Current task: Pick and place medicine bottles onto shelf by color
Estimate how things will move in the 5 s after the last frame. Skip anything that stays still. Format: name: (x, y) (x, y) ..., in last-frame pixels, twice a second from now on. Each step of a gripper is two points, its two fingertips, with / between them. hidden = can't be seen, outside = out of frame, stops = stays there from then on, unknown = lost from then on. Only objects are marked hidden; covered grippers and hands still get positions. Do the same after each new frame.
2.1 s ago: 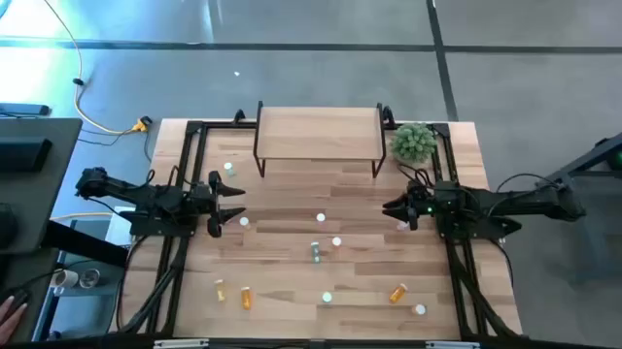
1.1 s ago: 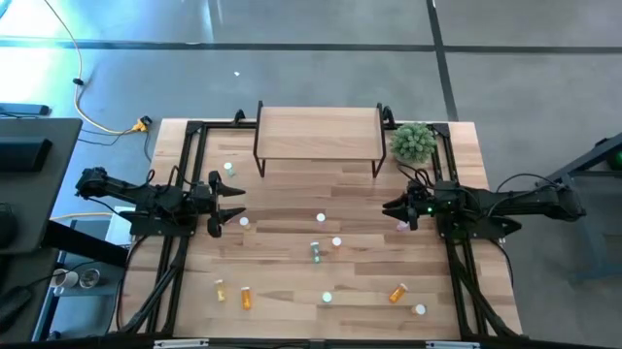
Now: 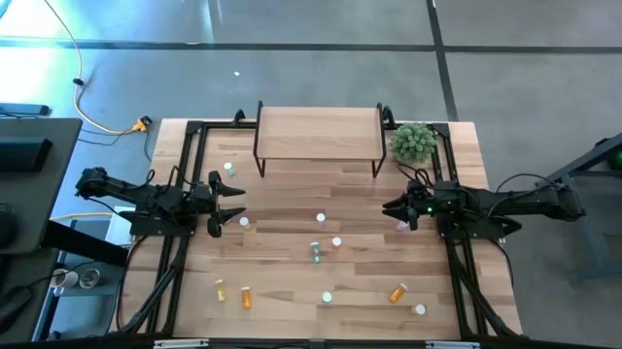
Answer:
robot's left gripper: (246, 194)/(246, 209) (246, 194)/(246, 209) (246, 194)/(246, 209) (246, 194)/(246, 209) (246, 193)/(246, 208) (244, 188)/(245, 204) (246, 201)/(246, 216) (250, 206)/(250, 221) (242, 210)/(243, 224) stops

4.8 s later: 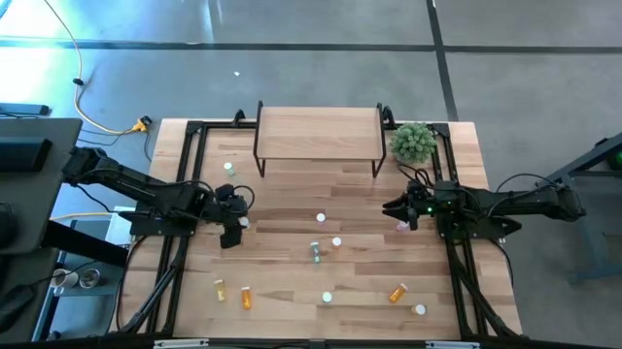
yellow medicine bottle: (245, 224) (245, 224) (245, 224) (245, 224) (255, 192) (259, 142) (256, 96) hidden hidden hidden hidden
robot's left gripper: (244, 213)/(245, 227) (246, 212)/(248, 226) (246, 217)/(247, 225) (246, 218)/(247, 224) (260, 201)/(261, 208) (262, 129)/(265, 136) (252, 82)/(257, 88) (271, 100)/(275, 105) (273, 110)/(277, 115) stops

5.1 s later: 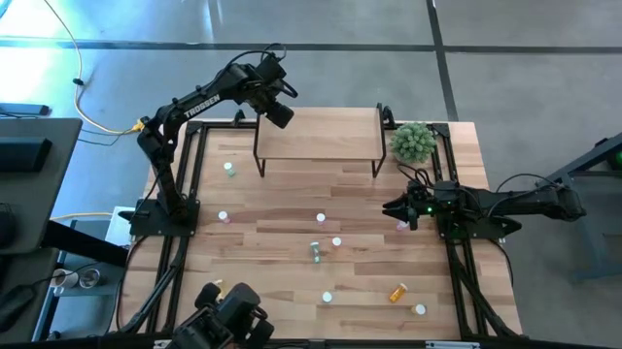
robot's left gripper: (270, 112)/(275, 116) (270, 112)/(275, 116) (269, 112)/(275, 116) (269, 110)/(276, 116) (267, 104)/(274, 110) (265, 108)/(271, 116) (266, 145)/(270, 154) (268, 174)/(270, 183) (266, 190)/(269, 199) (263, 194)/(266, 203) (263, 194)/(266, 203)
robot's right gripper: (382, 211)/(382, 207) (382, 211)/(382, 207) (382, 211)/(382, 207) (382, 211)/(382, 207) (382, 211)/(382, 207) (382, 211)/(382, 207) (382, 211)/(382, 207) (382, 211)/(382, 206) (381, 205)/(382, 201) (382, 192)/(382, 185) (365, 192)/(366, 183)

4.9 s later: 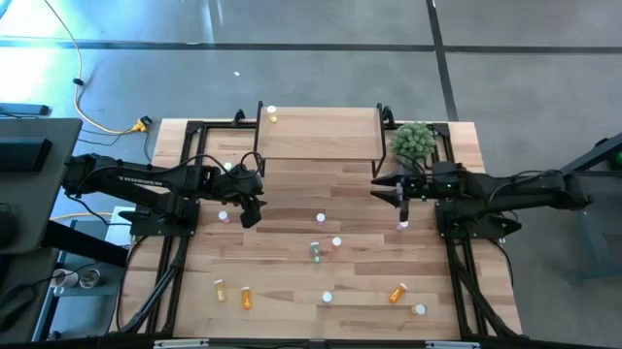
pink medicine bottle: (321, 219) (321, 219) (321, 219) (321, 219) (321, 219) (321, 219) (321, 219) (319, 218) (311, 208) (302, 171) (311, 117)
robot's right gripper: (369, 191)/(370, 182) (349, 197)/(350, 188) (340, 208)/(340, 198) (328, 220)/(328, 207) (322, 223)/(322, 210) (319, 226)/(319, 213) (319, 224)/(319, 215) (319, 222)/(319, 216) (310, 214)/(310, 208) (297, 173)/(299, 166) (305, 120)/(307, 114)

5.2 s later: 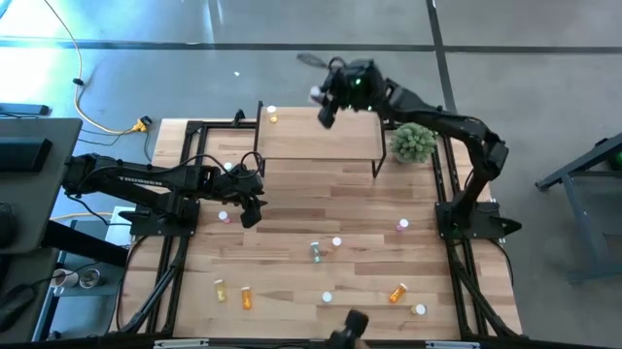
pink medicine bottle: (315, 96) (310, 97) (305, 107) (302, 116) stops
robot's left gripper: (264, 194)/(266, 203) (264, 194)/(267, 203) (265, 194)/(267, 203) (265, 194)/(267, 203) (265, 194)/(267, 203) (265, 194)/(267, 203) (265, 194)/(267, 203) (264, 194)/(267, 203) (262, 195)/(265, 204) (255, 210)/(258, 219) (241, 235)/(245, 243)
robot's right gripper: (312, 97)/(315, 91) (311, 86)/(314, 82) (301, 109)/(305, 105) (300, 117)/(303, 113) (299, 119)/(302, 115) (298, 121)/(302, 114) (297, 118)/(301, 111) (297, 116)/(300, 108) (301, 129)/(303, 120) (311, 163)/(312, 154) (312, 181)/(313, 172)

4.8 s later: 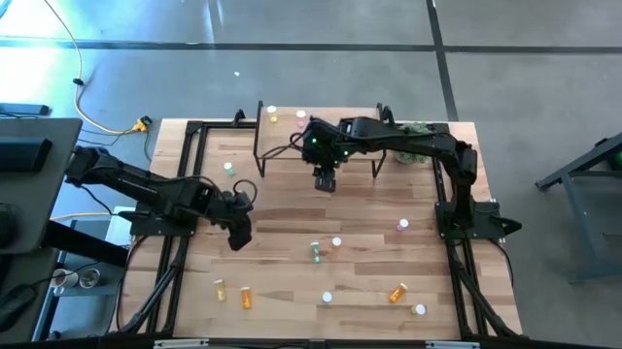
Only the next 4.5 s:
robot's left gripper: (246, 224)/(250, 232) (234, 248)/(237, 256) (231, 252)/(235, 260) (238, 241)/(243, 249) (259, 225)/(263, 233) (281, 213)/(283, 222) (286, 193)/(289, 203) (286, 189)/(289, 198) (286, 189)/(289, 199) (284, 182)/(288, 191)
robot's right gripper: (314, 176)/(315, 167) (316, 185)/(317, 175) (341, 196)/(343, 186) (369, 203)/(372, 194) (377, 217)/(381, 209) (357, 209)/(361, 200) (366, 192)/(370, 184) (363, 212)/(367, 201) (352, 232)/(352, 218) (340, 244)/(338, 230)

